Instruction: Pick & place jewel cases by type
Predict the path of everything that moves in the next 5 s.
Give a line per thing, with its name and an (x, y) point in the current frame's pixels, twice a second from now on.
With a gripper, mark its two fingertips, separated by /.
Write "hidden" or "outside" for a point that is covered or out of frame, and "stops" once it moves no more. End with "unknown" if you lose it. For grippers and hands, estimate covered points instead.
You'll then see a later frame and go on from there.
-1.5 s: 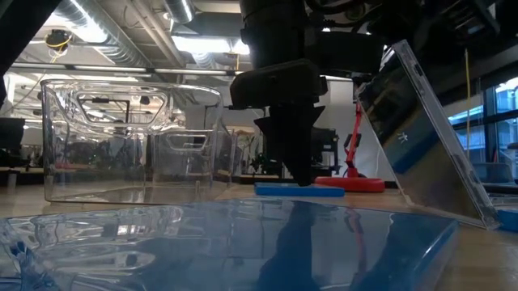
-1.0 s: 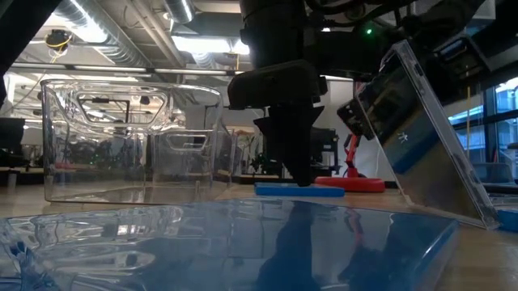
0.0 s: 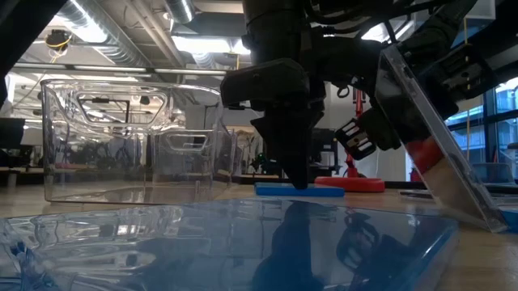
clear jewel case with dark insert: (437, 141) (432, 143) (427, 144) (419, 146) (416, 140) (349, 114) (266, 83) (211, 90) (175, 122) (162, 148) (163, 157)
robot's left gripper: (303, 187)/(303, 187) (270, 193)/(269, 193) (257, 186)/(257, 186) (277, 80)/(277, 80) (276, 19)/(276, 19) (235, 9)/(235, 9) outside outside stops
robot's right gripper: (414, 133)/(393, 145) (410, 135)/(402, 139) (414, 124)/(407, 128) (406, 115)/(400, 121) (390, 110)/(389, 111) (343, 50)/(342, 51) (242, 42)/(242, 44) (210, 75)/(210, 76) (176, 101)/(176, 102) (184, 133)/(185, 135) (184, 133)/(185, 135)

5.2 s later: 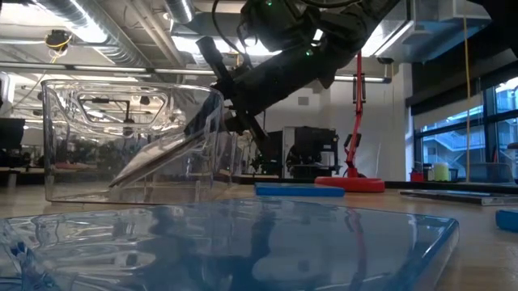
clear jewel case with dark insert: (163, 157) (164, 152) (165, 148) (165, 146) (159, 161) (147, 192) stops
clear plastic bin: (134, 141) (134, 141) (134, 141) (135, 141) (140, 141) (148, 141) stops
robot's left gripper: outside outside outside outside outside outside outside (299, 24)/(299, 23) (313, 126)/(313, 126) (301, 186)/(301, 186) (327, 199)/(327, 199)
robot's right gripper: (183, 133)/(185, 135) (182, 132)/(183, 134) (176, 120)/(184, 133) (177, 103)/(185, 116) (196, 127)/(204, 137) (217, 96)/(223, 101) (307, 59)/(310, 63) (339, 81)/(344, 88) (347, 107)/(352, 116) (354, 149)/(362, 157) (362, 175)/(371, 182)

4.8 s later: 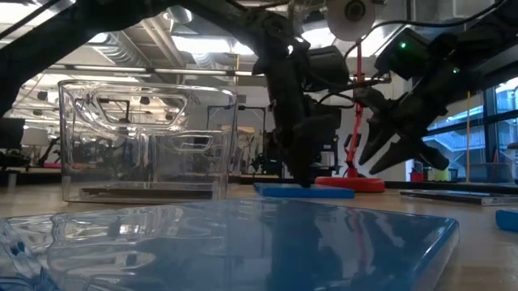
blue plastic case: (303, 191) (313, 192) (323, 194) (333, 196) (334, 196) (337, 195) (342, 194) (348, 193) (354, 183) (362, 167) (360, 170)
robot's left gripper: (308, 188)/(309, 188) (344, 203)/(344, 203) (342, 163)/(344, 162) (313, 168)/(321, 166) (267, 181)/(274, 180) (267, 196)/(276, 196) (275, 197)/(285, 197) (274, 197)/(285, 198) (273, 197)/(284, 198) (287, 194)/(296, 196) (278, 188)/(286, 190)
robot's right gripper: (359, 167)/(368, 175) (365, 178)/(375, 186) (366, 178)/(375, 186) (367, 178)/(376, 186) (366, 177)/(376, 185) (367, 177)/(377, 185) (359, 194)/(368, 202) (350, 185)/(358, 195) (347, 184)/(354, 193) (344, 160)/(348, 172) (348, 169)/(349, 169)

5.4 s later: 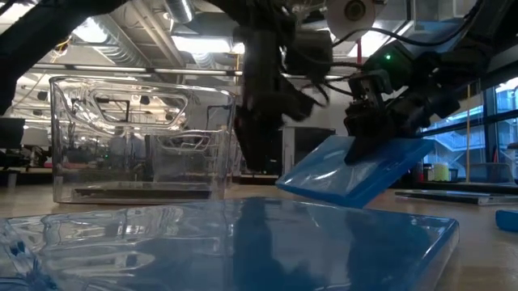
blue plastic case: (355, 170) (310, 119) (278, 81) (238, 107) (223, 133) (226, 136) (226, 137) (225, 140) (224, 144) (230, 153) (208, 181)
clear plastic bin: (193, 158) (193, 158) (193, 158) (193, 158) (193, 158) (193, 158) (193, 158) (193, 158) (193, 158) (210, 159) (208, 159)
robot's left gripper: (253, 171)/(259, 172) (251, 74)/(260, 71) (227, 37)/(237, 33) (216, 32)/(226, 29) (204, 33)/(213, 33) stops
robot's right gripper: (346, 167)/(347, 168) (303, 121)/(303, 121) (269, 69)/(270, 69) (239, 98)/(240, 98) (228, 126)/(228, 126) (229, 127)/(231, 129) (229, 127)/(231, 130) (229, 127)/(234, 134) (231, 130)/(238, 140) (241, 142)/(249, 151) (230, 118)/(237, 127)

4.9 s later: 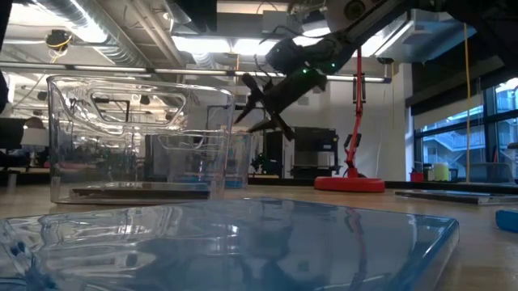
robot's left gripper: (206, 33)/(215, 33) (193, 37)/(200, 35) (174, 49)/(185, 43) (216, 31)/(226, 18) (316, 9)/outside (435, 1)/outside outside outside outside outside outside
robot's right gripper: (233, 124)/(240, 134) (238, 117)/(244, 125) (246, 79)/(248, 87) (285, 77)/(287, 87) (363, 44)/(369, 61) (493, 6)/(496, 32) outside outside outside outside outside

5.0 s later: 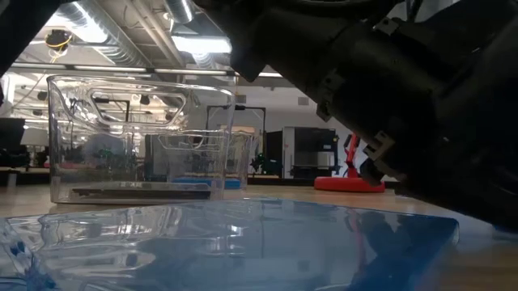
blue plastic case: (508, 220) hidden hidden hidden (495, 168) hidden (241, 13) (217, 49) (208, 107) (212, 139) (212, 149)
robot's right gripper: outside outside outside outside outside outside outside (216, 33)/(216, 33) (216, 105)/(217, 105) (216, 128)/(216, 129) (214, 126)/(219, 132)

